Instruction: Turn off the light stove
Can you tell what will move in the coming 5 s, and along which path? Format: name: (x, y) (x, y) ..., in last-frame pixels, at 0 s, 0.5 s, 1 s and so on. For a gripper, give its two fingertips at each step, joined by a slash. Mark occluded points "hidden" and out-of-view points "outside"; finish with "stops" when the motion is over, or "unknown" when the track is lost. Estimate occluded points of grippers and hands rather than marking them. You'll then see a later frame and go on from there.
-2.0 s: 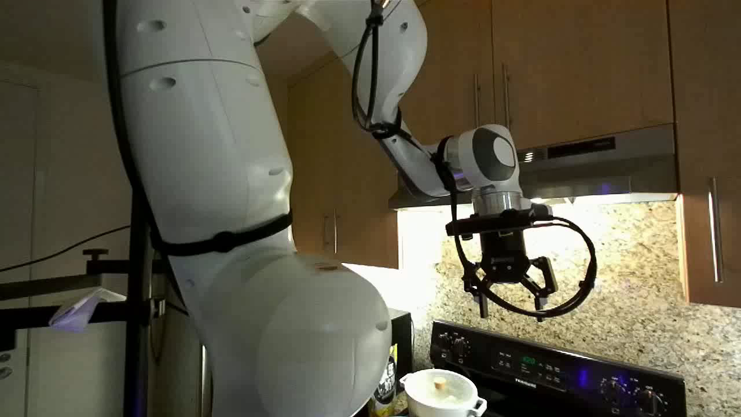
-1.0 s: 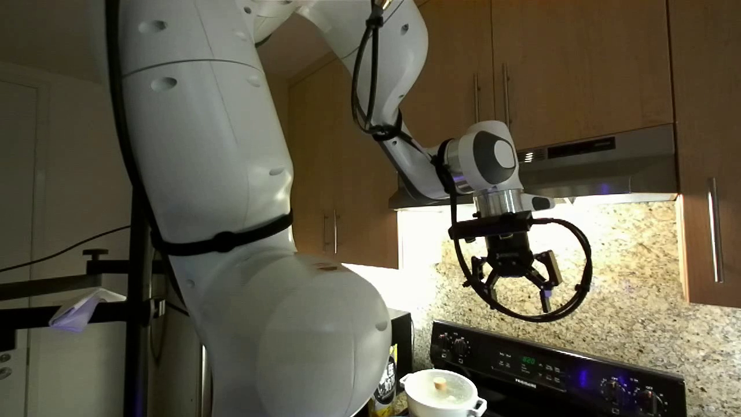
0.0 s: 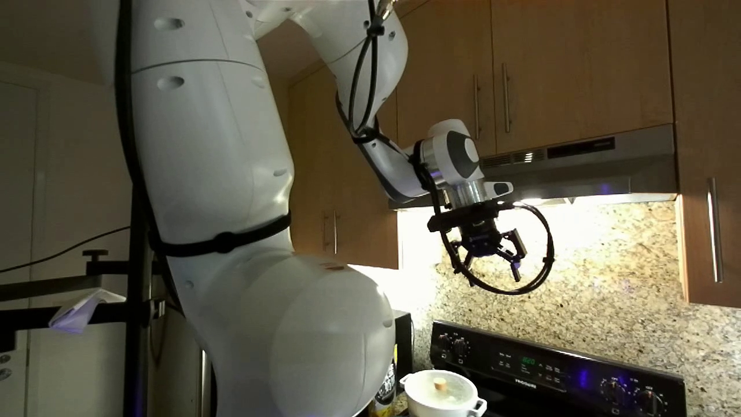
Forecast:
gripper: (517, 280)/(476, 285) (534, 262)/(492, 269) (548, 219)/(505, 232) (549, 181)/(508, 196) (539, 145)/(502, 163) (540, 139)/(503, 157) (541, 144)/(504, 159) (577, 136)/(538, 150) (597, 129)/(557, 143) (610, 133)/(569, 147) (615, 137)/(573, 150)

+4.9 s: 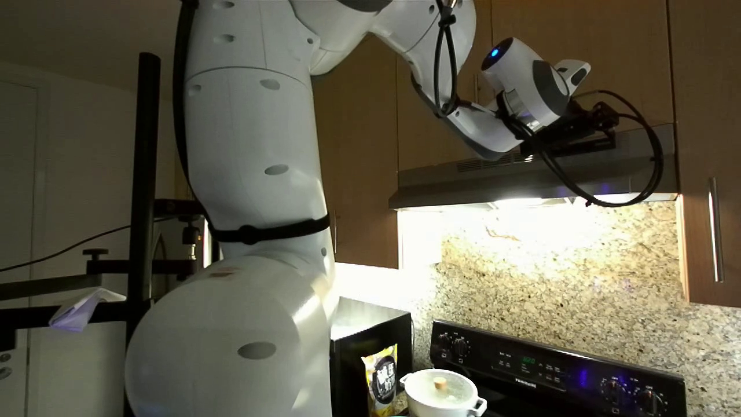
gripper: (612, 137)/(571, 150) (626, 129)/(583, 142) (623, 136)/(582, 147) (634, 138)/(592, 150) (655, 137)/(610, 150) (646, 129)/(602, 143) (629, 116)/(587, 131) (616, 130)/(574, 143) (598, 141)/(555, 154) (595, 139)/(552, 153) (593, 164)/(549, 175)

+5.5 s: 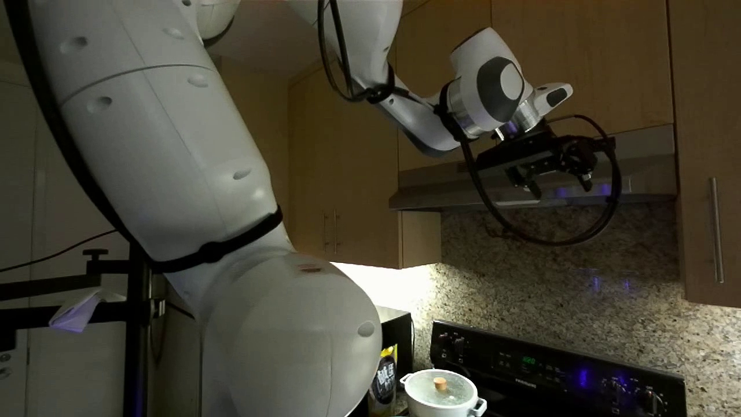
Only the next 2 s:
gripper: (588, 189)/(542, 197) (611, 232)/(559, 236) (592, 280)/(539, 280) (582, 291)/(527, 290) (582, 291)/(527, 289)

